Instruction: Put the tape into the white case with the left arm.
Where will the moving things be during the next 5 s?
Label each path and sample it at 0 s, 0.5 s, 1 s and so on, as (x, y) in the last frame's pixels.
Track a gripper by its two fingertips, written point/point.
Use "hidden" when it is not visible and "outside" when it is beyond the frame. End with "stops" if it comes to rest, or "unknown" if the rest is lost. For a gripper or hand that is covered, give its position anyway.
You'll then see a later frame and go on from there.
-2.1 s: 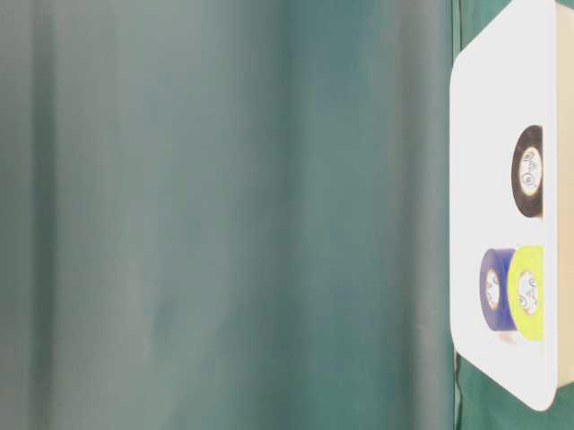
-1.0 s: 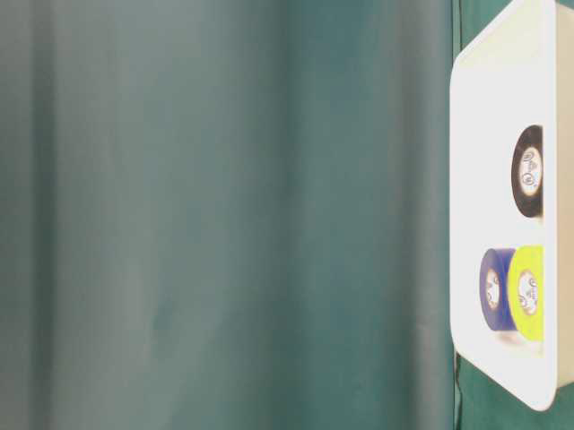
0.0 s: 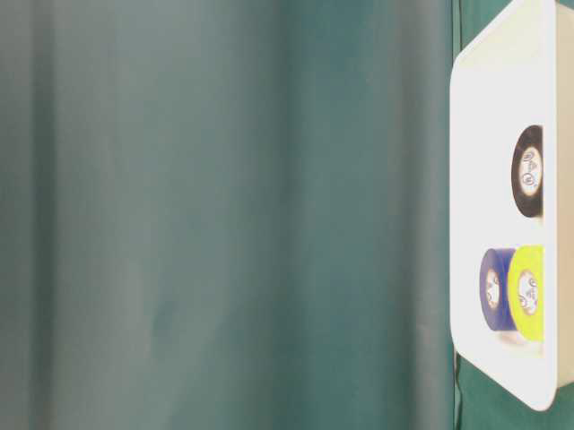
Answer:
robot's left gripper: outside outside outside outside outside outside outside outside outside outside (456, 304)/(476, 323)

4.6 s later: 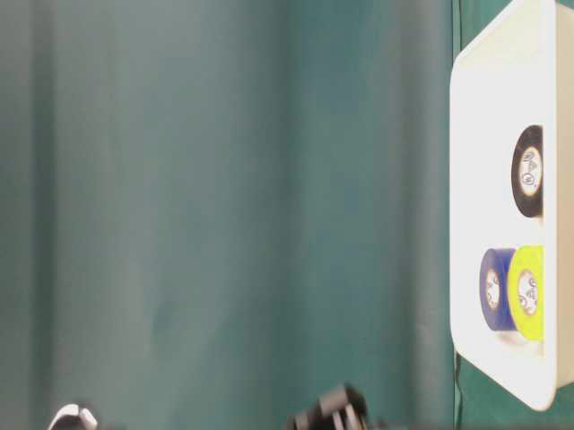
white tape roll: hidden (459, 305) (442, 266) (428, 226) (429, 211) (475, 196) (497, 187) (499, 182) stops
robot's left gripper: outside (437, 291)/(456, 306) (397, 253)/(412, 259) (396, 207)/(409, 206) (399, 198)/(411, 197) (397, 207)/(440, 205) (365, 257)/(402, 258) (312, 352)/(342, 375) outside outside outside

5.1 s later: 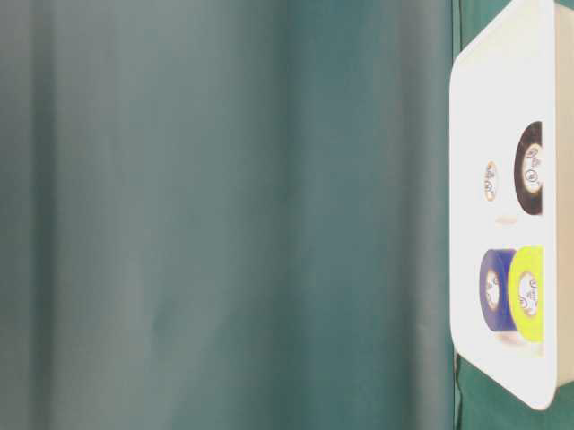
red tape roll: hidden hidden hidden hidden hidden hidden hidden hidden (537, 264) (490, 249) (460, 194)
robot's left gripper: outside outside (440, 400)/outside (484, 289)/(555, 342) (518, 254)/outside outside outside outside outside (462, 282)/(479, 300) (451, 193)/(464, 196)

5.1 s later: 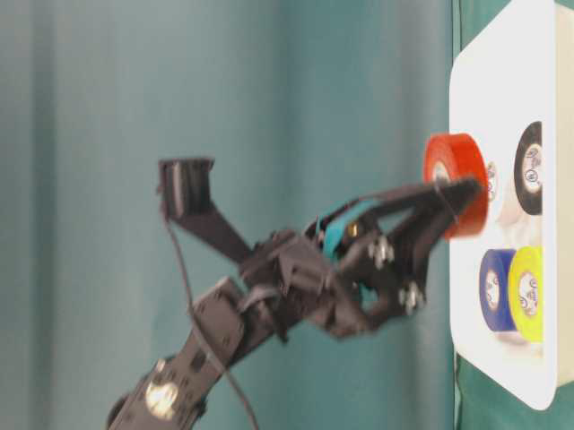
red tape roll: (456, 185) (459, 121) (471, 87) (509, 85) (526, 84) stops
robot's left gripper: (448, 179)/(461, 179) (454, 110)/(466, 106) (464, 76)/(477, 71) (452, 78)/(501, 56) (438, 110)/(483, 96) (392, 214)/(430, 224) (390, 326)/(427, 358) outside outside outside outside

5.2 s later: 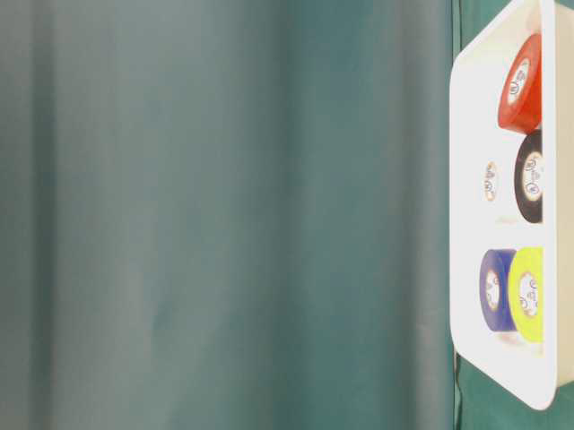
robot's left gripper: outside outside outside outside outside outside outside outside outside outside (403, 256)/(414, 261)

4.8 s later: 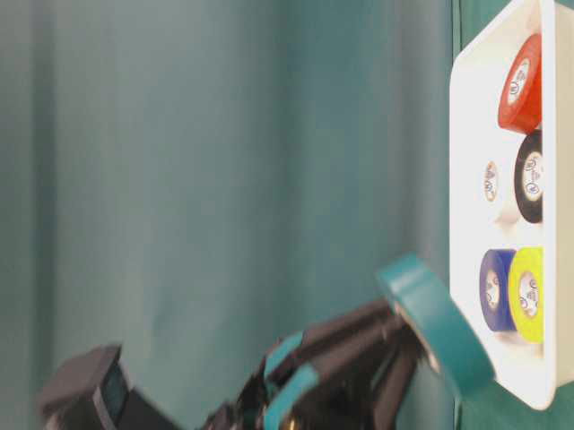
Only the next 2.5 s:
teal tape roll: (435, 326) (401, 196) (399, 146) (400, 107) (426, 108) (502, 109)
robot's left gripper: (406, 300)/(417, 310) (379, 193)/(387, 191) (387, 144)/(394, 137) (385, 117)/(392, 109) (378, 127)/(401, 98) (357, 176)/(377, 149)

